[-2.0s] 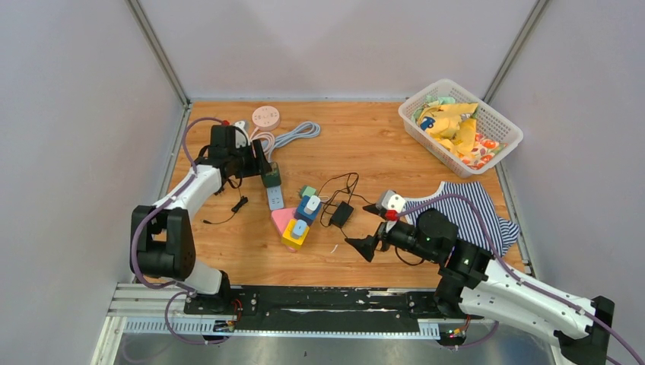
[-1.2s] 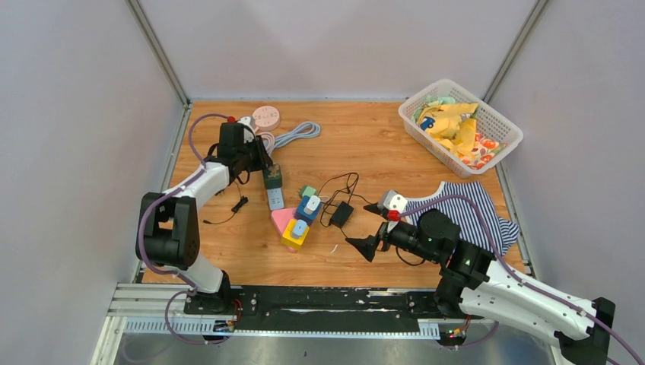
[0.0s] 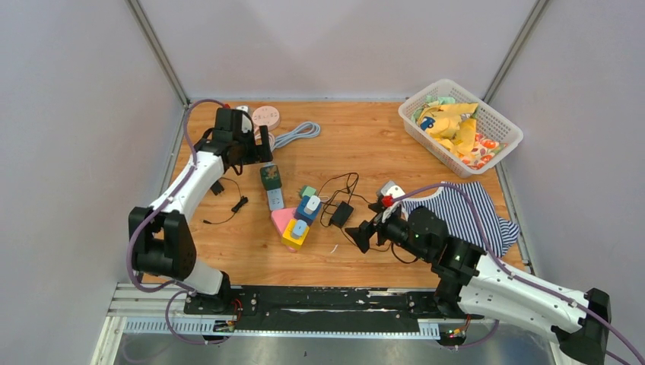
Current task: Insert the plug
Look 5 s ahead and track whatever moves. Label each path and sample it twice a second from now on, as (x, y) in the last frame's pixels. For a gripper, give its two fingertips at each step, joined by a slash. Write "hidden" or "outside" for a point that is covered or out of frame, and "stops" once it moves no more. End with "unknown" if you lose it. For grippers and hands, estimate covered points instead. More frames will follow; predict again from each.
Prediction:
black plug adapter with switch cable: (217, 188) (217, 188) (217, 187) (219, 186) (220, 185) (232, 182) (254, 177) (277, 171) (285, 169) (281, 169) (269, 174)
robot's left gripper: (244, 160)/(271, 156) (204, 173)/(229, 160) (203, 186)/(222, 175) (205, 191)/(219, 182) (212, 186)/(220, 182) (221, 172)/(229, 168) (244, 164)/(252, 164) (276, 167)/(282, 171) (282, 165)/(288, 173) (281, 165)/(287, 173) (250, 153)/(277, 167)
robot's right gripper: (346, 228)/(367, 206) (345, 226)/(367, 206) (349, 226)/(370, 204) (350, 226)/(371, 205) (350, 226)/(371, 205) (341, 224)/(363, 203) (311, 198)/(335, 176) (287, 160)/(301, 146) (279, 156)/(289, 150) (281, 165)/(287, 162) (274, 164)/(280, 161)

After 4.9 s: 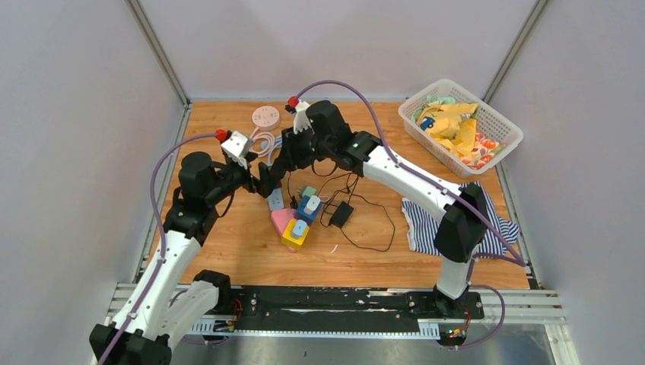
black plug adapter with switch cable: (274, 172) (254, 180) (223, 195) hidden hidden hidden hidden hidden hidden hidden hidden
robot's left gripper: (258, 154)/(283, 171) (196, 137)/(232, 132) (178, 135)/(216, 126) (216, 163)/(246, 153) (210, 185)/(231, 165) stops
robot's right gripper: (275, 165)/(281, 162) (254, 174)/(260, 171) (220, 192)/(225, 190) (255, 198)/(262, 195) (271, 189)/(278, 185) stops

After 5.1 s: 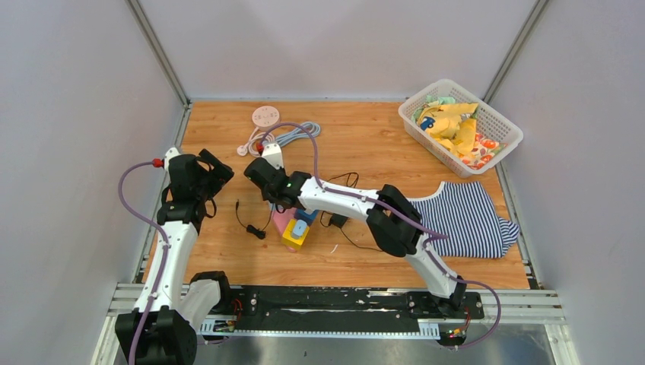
robot's left gripper: (207, 188)/(227, 167) (207, 188)/(227, 167) (207, 189)/(227, 168) (208, 189)/(228, 168) (208, 189)/(227, 168) (208, 189)/(227, 168) (208, 189)/(227, 168) (207, 190)/(227, 168) (208, 191)/(227, 170) (224, 193)/(238, 178) (231, 192)/(243, 178)

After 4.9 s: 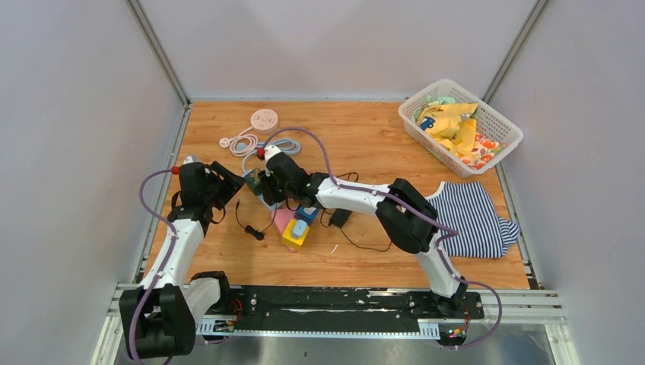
robot's left gripper: (231, 192)/(243, 179) (228, 192)/(240, 179) (222, 192)/(235, 178) (218, 191)/(232, 177) (216, 191)/(230, 177) (211, 189)/(228, 175) (212, 173)/(232, 163) (227, 134)/(247, 129) (239, 110)/(257, 111) (236, 118)/(251, 120) (238, 124)/(251, 126)
robot's right gripper: (264, 196)/(270, 192) (264, 197)/(269, 194) (262, 199)/(268, 195) (265, 201)/(271, 198) (264, 203)/(270, 199) (261, 209)/(273, 200) (262, 201)/(285, 182) (310, 202)/(336, 182) (312, 204)/(338, 184) (308, 202)/(333, 182) (308, 200)/(333, 180)

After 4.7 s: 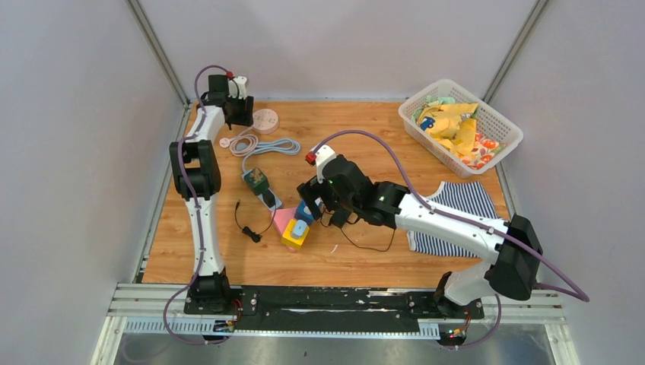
round pink socket: (264, 120) (264, 120) (267, 121) (273, 123) (277, 124) (279, 124) (293, 134) (314, 151) stops
robot's left gripper: (239, 120)/(253, 122) (237, 129)/(250, 131) (255, 128)/(255, 128) (277, 124)/(277, 124) (270, 112)/(287, 113) (265, 118)/(282, 112) (285, 124)/(298, 118) (320, 133)/(332, 129) (296, 110)/(314, 109) (269, 148)/(293, 150) (255, 157)/(282, 160)
robot's right gripper: (307, 202)/(332, 182) (309, 199)/(334, 180) (312, 195)/(337, 177) (319, 192)/(345, 176) (321, 190)/(347, 175) (323, 187)/(349, 173) (324, 185)/(351, 171) (336, 185)/(363, 176) (344, 198)/(365, 192) (345, 208)/(359, 204) (337, 214)/(357, 213)

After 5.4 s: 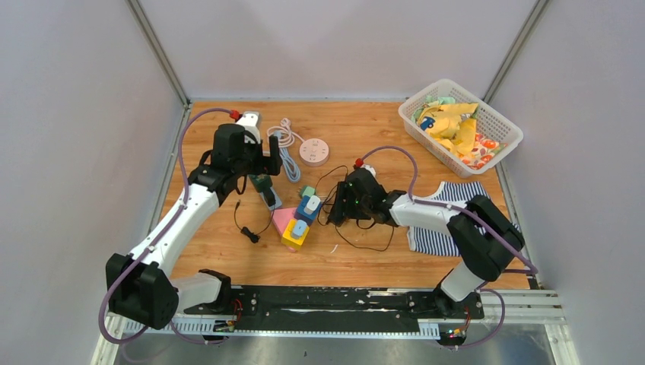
black power adapter with thin cord: (338, 212) (339, 206) (339, 206) (339, 206) (338, 206) (337, 206) (340, 206) (349, 198) (361, 179) (348, 165) (335, 153)
robot's left gripper: (253, 157)/(281, 160) (255, 159)/(282, 161) (261, 160)/(285, 162) (260, 160)/(286, 163) (260, 164)/(285, 167) (259, 163)/(285, 167) (258, 163)/(285, 167) (261, 163)/(287, 166) (293, 151)/(308, 153) (306, 133)/(318, 136) (316, 141)/(326, 145)
robot's right gripper: (332, 210)/(351, 212) (358, 206)/(363, 206) (382, 196)/(383, 196) (356, 205)/(371, 204) (338, 206)/(357, 206) (328, 209)/(350, 208) (332, 208)/(346, 207) (350, 203)/(363, 201) (359, 181)/(373, 175) (346, 157)/(359, 146) (335, 164)/(346, 152)

